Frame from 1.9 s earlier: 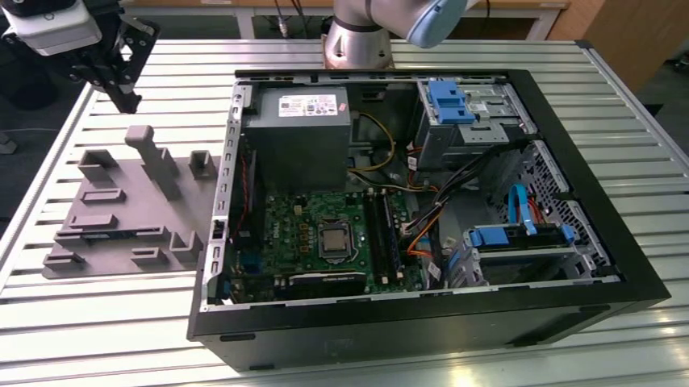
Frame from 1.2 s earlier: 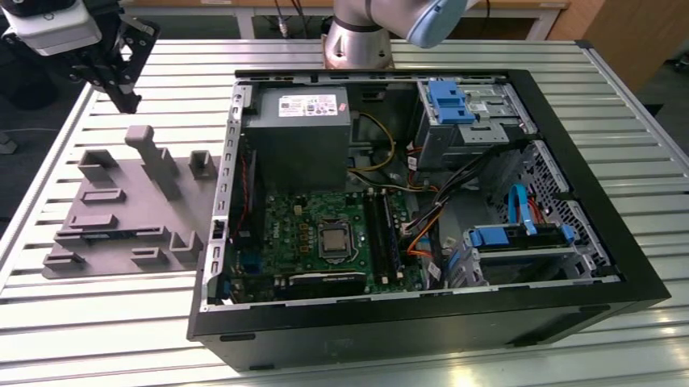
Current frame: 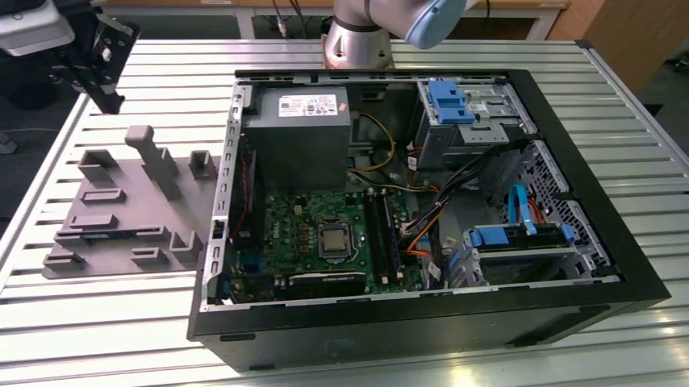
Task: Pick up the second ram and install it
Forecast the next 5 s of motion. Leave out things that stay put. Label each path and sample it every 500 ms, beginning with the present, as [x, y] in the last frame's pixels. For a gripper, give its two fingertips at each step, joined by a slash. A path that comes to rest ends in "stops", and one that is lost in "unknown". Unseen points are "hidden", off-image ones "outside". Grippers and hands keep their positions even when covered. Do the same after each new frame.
black robot gripper: [114, 113]/[123, 99] [106, 113]/[114, 99] [92, 116]/[101, 102] [76, 123]/[85, 109] [65, 127]/[74, 112] [54, 131]/[63, 116] [50, 132]/[59, 117] stops

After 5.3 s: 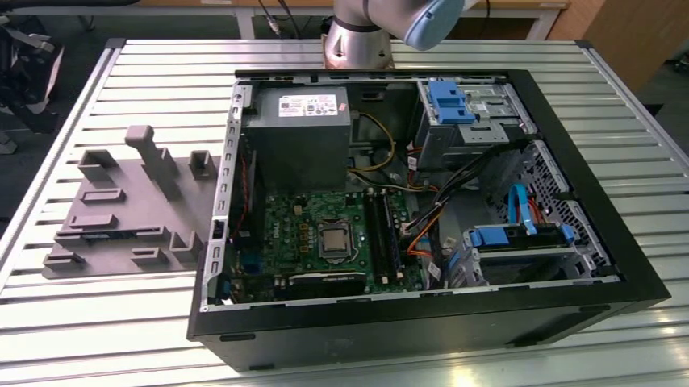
black robot gripper: [48, 132]/[57, 117] [48, 132]/[55, 117] [47, 132]/[53, 116] [46, 132]/[50, 116] [45, 131]/[47, 116] [44, 131]/[45, 116] [43, 131]/[42, 116] [43, 131]/[39, 116] stops

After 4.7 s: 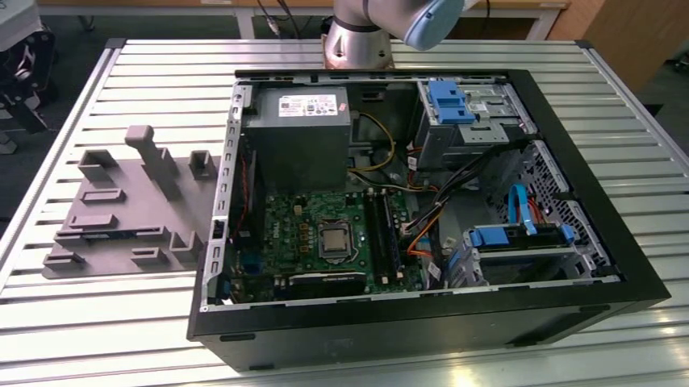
black robot gripper: [42, 131]/[36, 117] [41, 131]/[33, 118] [41, 131]/[31, 118] [41, 131]/[29, 119] [40, 131]/[27, 119] [40, 131]/[25, 120] [40, 131]/[24, 121] [40, 131]/[22, 123] [40, 131]/[21, 125] stops

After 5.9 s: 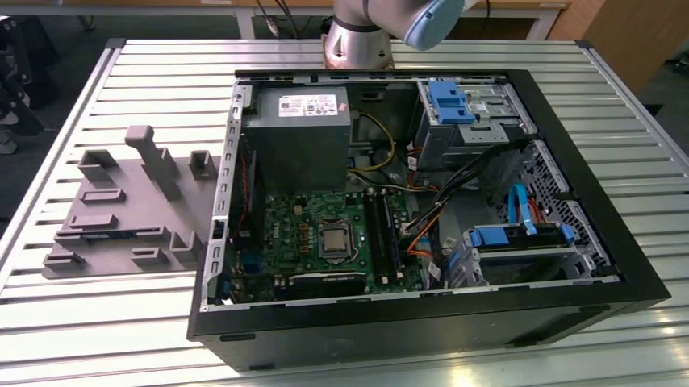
black robot gripper: [41, 132]/[20, 131] [43, 132]/[23, 134] [45, 132]/[26, 138] [47, 131]/[29, 141] [48, 131]/[32, 144] [50, 140]/[41, 145] [52, 149]/[50, 145] [54, 158]/[59, 146] [55, 166]/[68, 146] [57, 171]/[72, 147] [58, 172]/[73, 148]

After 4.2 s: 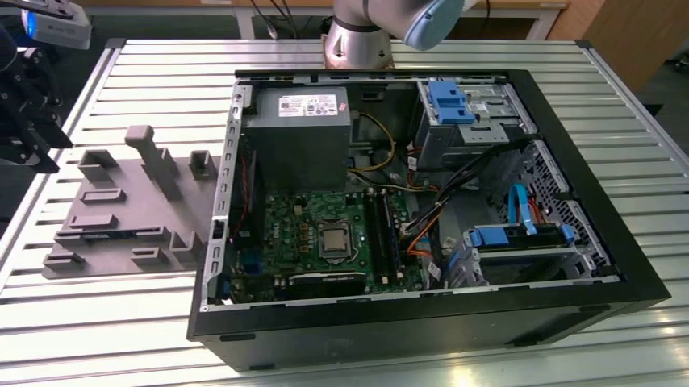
black robot gripper: [56, 170]/[71, 146] [58, 172]/[73, 148] [58, 173]/[73, 148] [60, 174]/[74, 150] [62, 176]/[76, 153] [65, 179]/[79, 155] [68, 182]/[81, 158] [71, 184]/[84, 161] [74, 187]/[86, 164] [77, 191]/[89, 167] [81, 195]/[92, 171]

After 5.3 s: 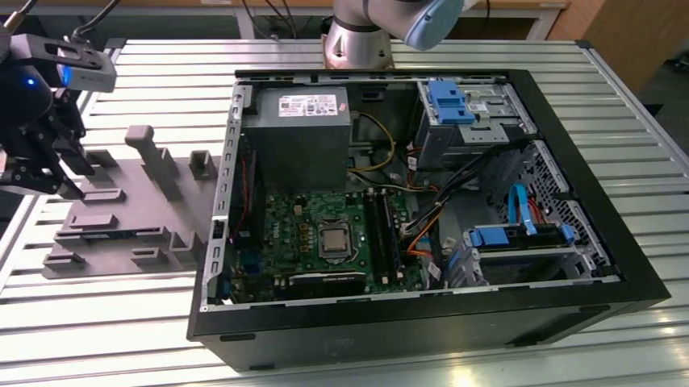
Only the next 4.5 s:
black robot gripper: [83, 197]/[94, 173] [85, 205]/[95, 182] [87, 214]/[97, 190] [89, 223]/[99, 199] [89, 227]/[99, 204] [91, 231]/[101, 207] [95, 234]/[104, 211] [98, 238]/[108, 215] [101, 240]/[109, 218] [103, 241]/[112, 220]

